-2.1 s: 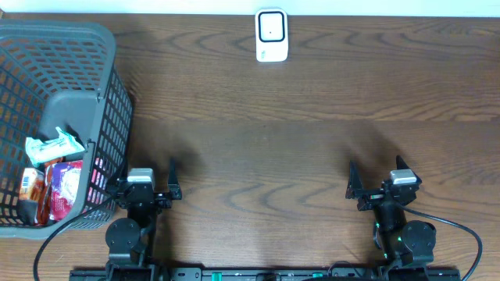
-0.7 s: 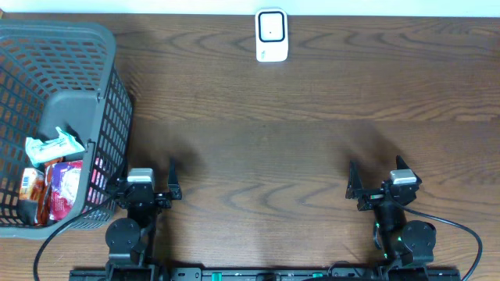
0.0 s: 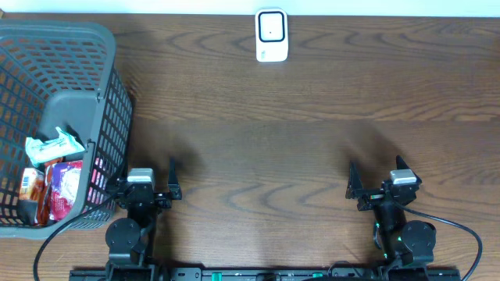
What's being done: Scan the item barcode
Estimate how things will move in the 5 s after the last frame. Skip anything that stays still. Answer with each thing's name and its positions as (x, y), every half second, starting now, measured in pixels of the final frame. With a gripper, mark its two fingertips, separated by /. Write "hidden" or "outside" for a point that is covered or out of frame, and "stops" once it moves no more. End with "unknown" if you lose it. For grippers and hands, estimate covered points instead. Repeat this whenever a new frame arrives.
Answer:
pink and purple packet: (77, 190) (77, 190) (77, 190) (77, 190) (77, 190) (77, 190) (77, 190) (79, 190) (61, 159) (39, 82) (91, 29)
robot's left gripper: (129, 158)/(172, 159) (159, 150)/(198, 165) (141, 138)/(186, 163) (44, 39)/(109, 39) outside/(20, 89) (23, 172)/(46, 134) (55, 184)/(76, 151) (81, 188)/(91, 172) (70, 159)/(71, 157) outside (120, 10)/(122, 8)

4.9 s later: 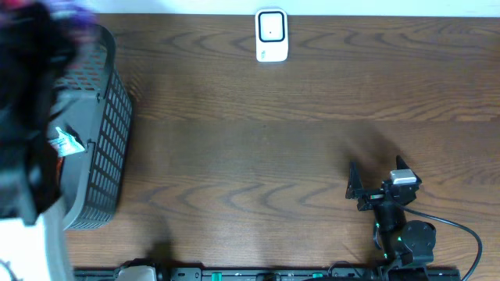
pink and purple packet: (59, 20) (220, 66) (270, 129) (280, 123) stops
light teal wrapped packet: (54, 147) (54, 147) (54, 147) (54, 147) (54, 147) (54, 147) hidden (23, 39) (89, 73) (188, 125) (228, 146)
robot's left gripper: (58, 6)/(60, 4) (232, 68)/(236, 68) (254, 109)/(285, 115) (199, 63)/(242, 64) outside/(30, 82) (24, 133)/(42, 99) (50, 154)/(65, 125) (14, 96)/(16, 92) (211, 82)/(215, 82) (88, 65)/(135, 52) outside/(39, 160)

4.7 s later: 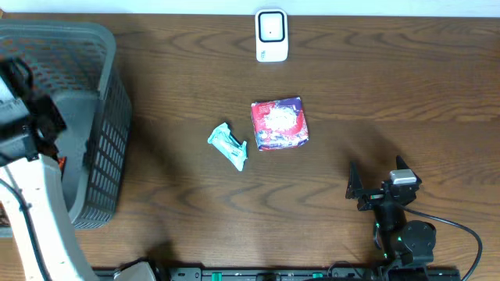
red snack bar: (49, 192) (53, 191) (56, 190) (65, 165) (92, 43) (195, 69) (245, 95) stops
robot's left gripper: outside/(38, 113) (22, 173)/(63, 167) (31, 187)/(64, 178) (62, 184)/(64, 183) (100, 35)/(102, 35) (237, 84)/(252, 84) (133, 32)/(171, 36) outside/(34, 75) outside/(40, 153) (12, 175)/(53, 173) (19, 183)/(56, 179)

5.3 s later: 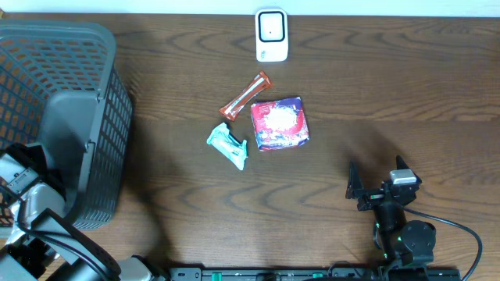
small orange pack: hidden hidden hidden (196, 61) (231, 117) (239, 126) stops
robot's left gripper: (25, 186)/(39, 183) (20, 129)/(23, 127) (53, 56)/(58, 56) (196, 62)/(199, 63) (234, 95)/(253, 97) (204, 72)/(242, 82) (184, 97)/(224, 108) (187, 118)/(226, 126) (190, 132)/(228, 136) (195, 139)/(231, 141) (196, 143)/(231, 144)
robot's right gripper: (351, 162)/(394, 157) (351, 162)/(394, 157) (351, 162)/(394, 157) (351, 162)/(394, 157) (351, 162)/(394, 157) (351, 162)/(394, 157) (351, 162)/(394, 157) (337, 168)/(374, 158) (329, 181)/(355, 156) (322, 140)/(355, 131) (308, 137)/(334, 135)

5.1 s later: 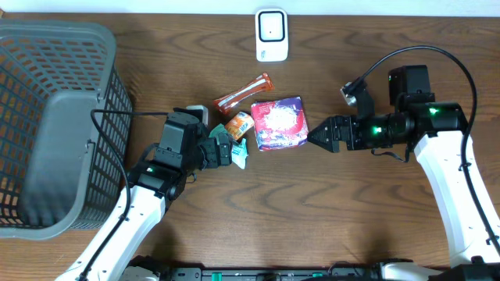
pink and purple packet: (280, 123) (280, 123) (280, 123) (280, 123) (280, 123) (282, 124) (308, 117) (350, 108) (341, 113) (313, 116) (313, 115)
robot's left gripper: (197, 141)/(232, 141) (177, 131)/(213, 127) stops
robot's right gripper: (309, 138)/(335, 136) (314, 132)/(344, 129) (316, 120)/(347, 114) (304, 114)/(331, 111) (299, 113)/(322, 110) (292, 125)/(300, 124) (315, 114)/(315, 114) (381, 101)/(381, 101) (318, 115)/(336, 112) (291, 93)/(321, 88) (330, 86)/(355, 87)

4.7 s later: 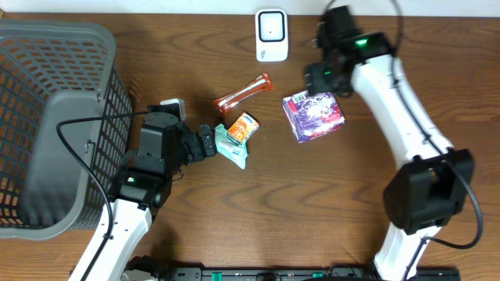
pink and purple packet: (313, 116) (313, 114) (330, 106) (349, 102) (307, 114) (301, 115) (297, 117) (294, 82) (284, 48) (282, 31) (282, 22)
robot's right gripper: (313, 86)/(343, 83) (321, 104)/(338, 109) (332, 103)/(332, 103) (374, 86)/(374, 86) (285, 108)/(321, 98) (313, 83)/(348, 83) (304, 122)/(314, 123) (307, 93)/(308, 93) (296, 53)/(297, 52) (286, 29)/(287, 29) (328, 37)/(329, 38)

